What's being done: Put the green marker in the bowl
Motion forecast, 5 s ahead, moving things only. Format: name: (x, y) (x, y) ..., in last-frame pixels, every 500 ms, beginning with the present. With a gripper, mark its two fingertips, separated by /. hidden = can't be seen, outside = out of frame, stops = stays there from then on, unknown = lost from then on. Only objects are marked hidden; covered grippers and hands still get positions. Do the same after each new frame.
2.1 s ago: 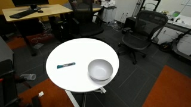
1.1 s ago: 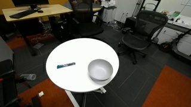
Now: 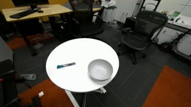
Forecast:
gripper: outside/(2, 19) (13, 36)/(16, 28) (26, 42)/(28, 34) (39, 53)/(40, 44) (52, 60)/(52, 51) (60, 62)/(60, 54) (61, 64)/(61, 56) (62, 66)/(63, 57) (64, 68)/(65, 59) (65, 68)/(66, 60) (66, 68)/(67, 63)

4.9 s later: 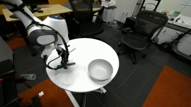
green marker: (66, 65) (66, 64) (67, 63) (68, 60) (70, 59) (76, 60) (83, 62) (92, 64) (100, 65) (101, 67) (100, 71)
gripper: (66, 68)/(67, 62) (67, 66)/(67, 64) (68, 64)/(68, 63) (70, 61)/(70, 59) (72, 62)/(72, 59) (77, 62)/(78, 60) (84, 64)/(84, 62) (92, 67)/(92, 65) (100, 67)/(100, 65) (103, 68)/(103, 64) (105, 68)/(105, 58)

